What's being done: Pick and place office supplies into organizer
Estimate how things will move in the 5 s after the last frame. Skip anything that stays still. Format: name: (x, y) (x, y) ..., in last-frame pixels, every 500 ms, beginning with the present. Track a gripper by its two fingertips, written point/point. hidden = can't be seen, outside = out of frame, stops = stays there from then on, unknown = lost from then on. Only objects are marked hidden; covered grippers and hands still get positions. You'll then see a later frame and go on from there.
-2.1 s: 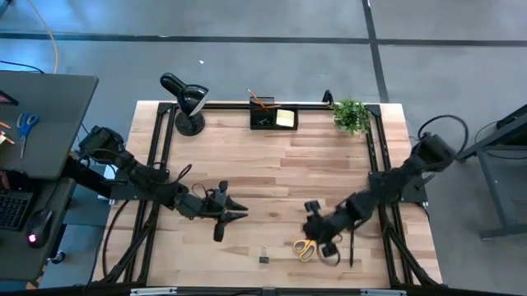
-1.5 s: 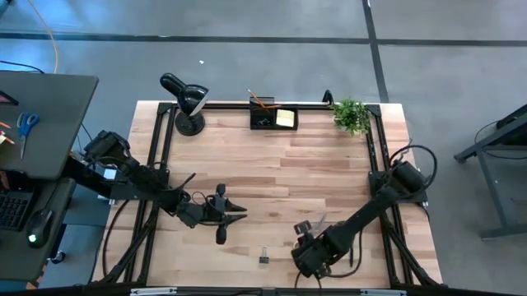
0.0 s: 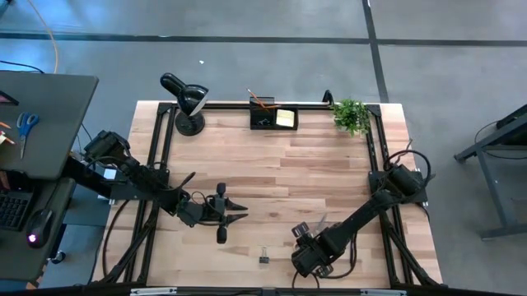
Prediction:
yellow-handled scissors: (310, 240) (310, 241) (284, 209) (259, 177) (251, 116) (254, 89) (261, 90) (258, 95) (255, 100) stops
robot's right gripper: (306, 255)/(301, 246) (303, 253)/(302, 250) (288, 236)/(286, 232) (261, 190)/(260, 185) (243, 114)/(244, 109) (253, 87)/(254, 84) (258, 90)/(260, 88) (258, 97)/(260, 92) (258, 89)/(261, 81) (270, 138)/(270, 132) (286, 174)/(287, 165)

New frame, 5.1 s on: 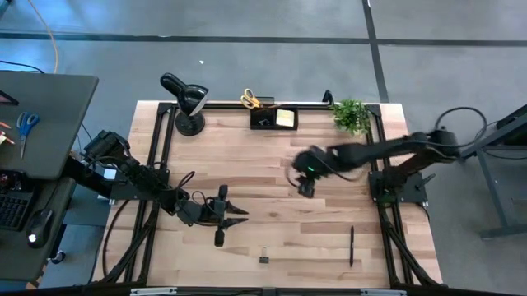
black pen: (352, 246) (352, 246) (352, 246) (352, 246) (352, 246) (350, 242) (334, 226) (310, 204) (291, 194) (282, 195) (280, 196)
robot's right gripper: (294, 178)/(296, 170) (319, 209)/(322, 202) (344, 232)/(349, 228) (349, 242)/(356, 238) (351, 242)/(355, 239) (350, 238)/(351, 237) (330, 225)/(331, 224) (305, 202)/(305, 200) (284, 189)/(284, 187) (276, 198)/(276, 196) (272, 200)/(272, 196)

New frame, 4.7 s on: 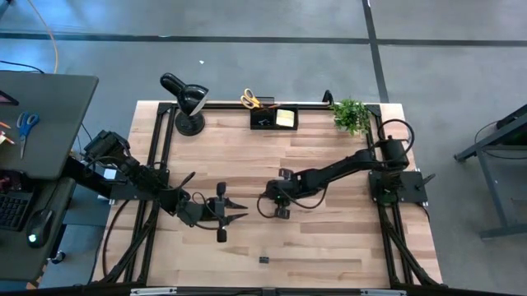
black pen: (280, 196) (280, 196) (280, 196) (280, 196) (281, 196) (279, 170) (277, 139) (274, 107) (273, 104) (272, 102) (271, 99)
robot's right gripper: (274, 198)/(274, 195) (275, 201)/(275, 195) (289, 197)/(290, 193) (288, 199)/(289, 195) (288, 201)/(288, 199) (288, 203)/(288, 202) (281, 169)/(282, 168) (279, 110)/(279, 108) (279, 101)/(280, 100) (280, 105)/(281, 103) (277, 108)/(279, 102)

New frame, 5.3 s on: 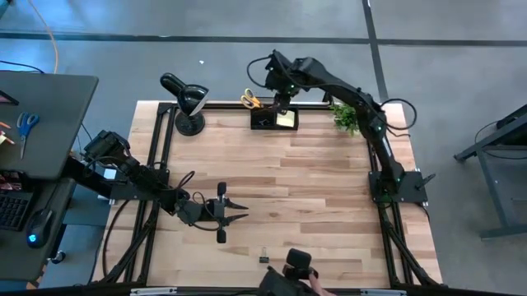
black pen: (271, 97) (269, 99) (267, 100) (265, 102) stops
robot's left gripper: (248, 210)/(248, 215) (248, 211)/(248, 215) (248, 211)/(248, 215) (248, 211)/(248, 215) (248, 211)/(248, 215) (248, 220)/(247, 224) (255, 233)/(254, 237) (260, 236)/(259, 241) (258, 236)/(257, 241) (252, 243)/(251, 248) (252, 244)/(251, 248)
robot's right gripper: (279, 101)/(282, 95) (285, 114)/(288, 109) (274, 107)/(276, 101) (268, 104)/(270, 98) (273, 102)/(276, 96) (279, 144)/(281, 138) (287, 202)/(287, 195) (294, 207)/(295, 199) (285, 210)/(285, 202) (289, 233)/(285, 225) (284, 239)/(280, 231)

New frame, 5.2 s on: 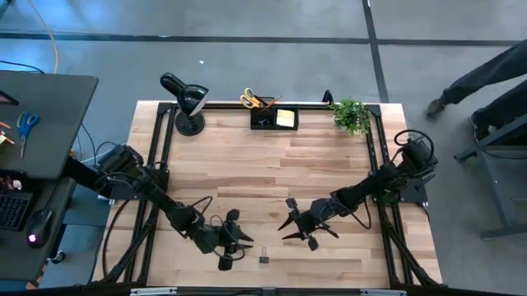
black binder clip: (263, 257) (263, 257) (263, 257) (263, 257) (263, 257) (263, 249) (263, 230) (267, 211) stops
robot's left gripper: (253, 241)/(253, 246) (260, 260)/(259, 264) (263, 256)/(262, 260) (267, 248)/(266, 252) (266, 249)/(265, 253) (266, 241)/(265, 245) (263, 215)/(264, 219) (263, 200)/(265, 203) (249, 194)/(251, 197) (252, 234)/(252, 239) (247, 235)/(246, 240)
robot's right gripper: (282, 239)/(278, 232) (284, 238)/(281, 231) (284, 238)/(281, 231) (285, 238)/(282, 231) (285, 238)/(282, 231) (285, 238)/(282, 231) (285, 237)/(282, 230) (283, 222)/(282, 215) (280, 213)/(281, 206) (266, 220)/(269, 213) (262, 220)/(271, 207)

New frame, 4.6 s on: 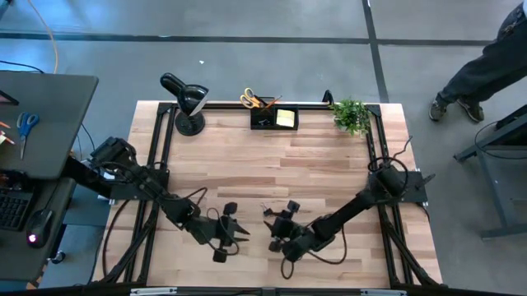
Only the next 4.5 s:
black binder clip: (267, 211) (267, 211) (267, 211) (267, 209) (268, 207) (268, 195) (265, 151) (265, 127) (264, 118) (264, 120)
robot's right gripper: (265, 220)/(268, 213) (262, 218)/(272, 205) (263, 218)/(273, 205) (264, 213)/(272, 203) (267, 209)/(272, 204) (265, 199)/(269, 192) (261, 159)/(263, 151) (264, 129)/(266, 123) (267, 123)/(270, 117) (267, 120)/(270, 114)

